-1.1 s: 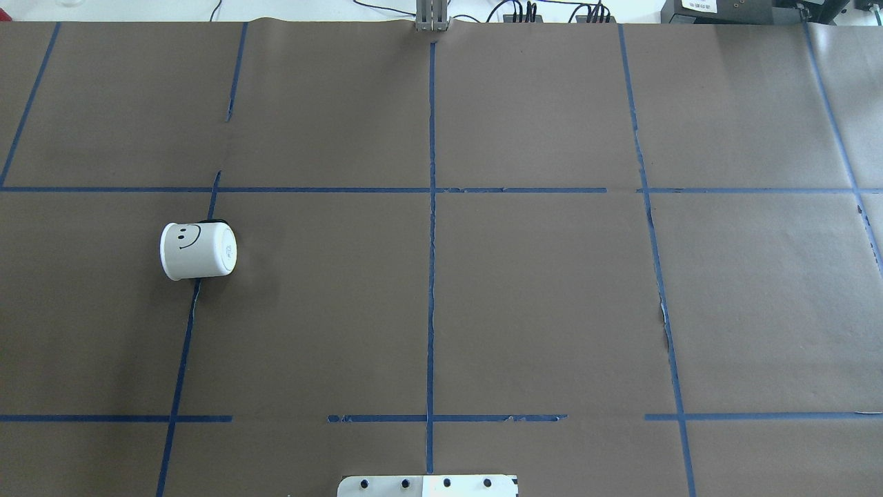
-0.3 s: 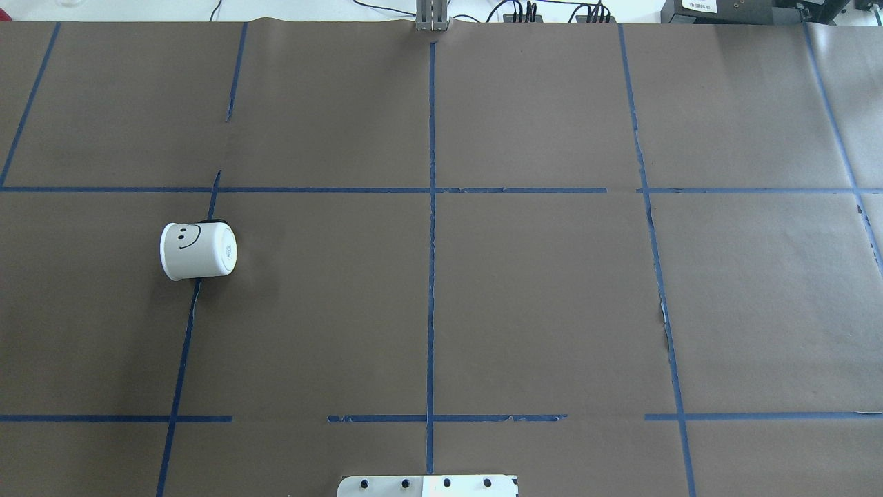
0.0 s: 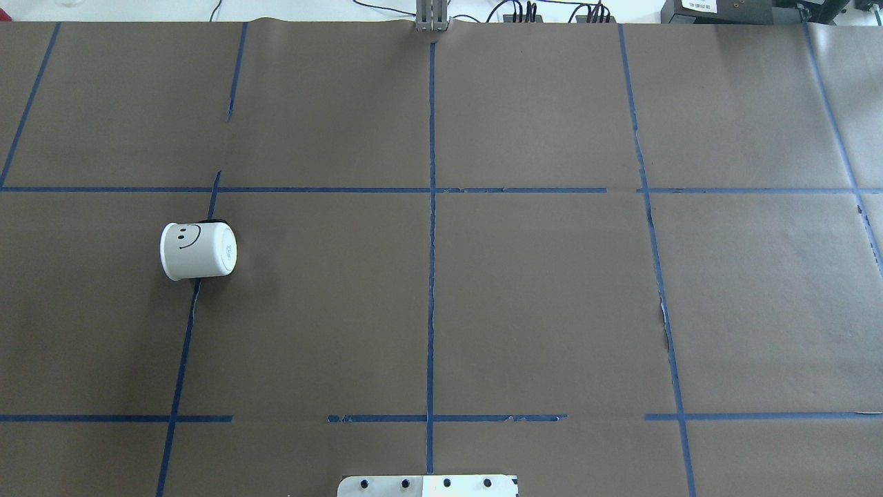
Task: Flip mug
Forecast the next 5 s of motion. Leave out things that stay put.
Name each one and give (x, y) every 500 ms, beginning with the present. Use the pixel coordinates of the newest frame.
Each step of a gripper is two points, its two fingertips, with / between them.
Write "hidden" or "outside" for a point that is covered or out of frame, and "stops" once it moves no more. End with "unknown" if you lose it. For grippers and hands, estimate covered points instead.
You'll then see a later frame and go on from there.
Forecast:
white smiley mug: (199, 250) (199, 250) (199, 250) (199, 250) (201, 250) (205, 249) (216, 245) (271, 223) (326, 201) (389, 221) (417, 245)
black robot gripper: outside outside (21, 189)/(19, 195) (102, 223)/(92, 235) (162, 238)/(146, 255) (192, 236)/(176, 251) (226, 231)/(209, 245) (288, 206)/(269, 219) (350, 181)/(329, 193) (399, 202)/(388, 216) (419, 227)/(413, 240)

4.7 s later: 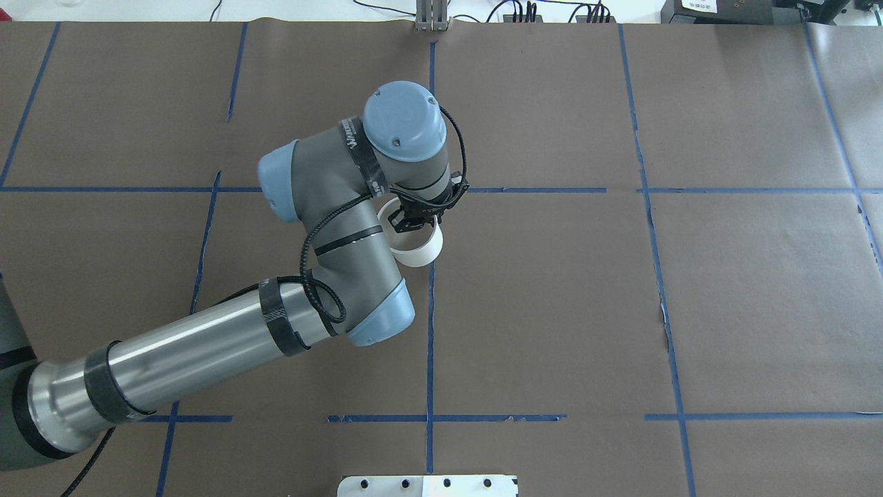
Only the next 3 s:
white smiley mug: (411, 233) (420, 251) stops
black robot gripper: (414, 215)/(407, 229) (422, 232)/(416, 246) (321, 197)/(316, 208) (212, 157)/(208, 166) (132, 128)/(128, 135) outside outside

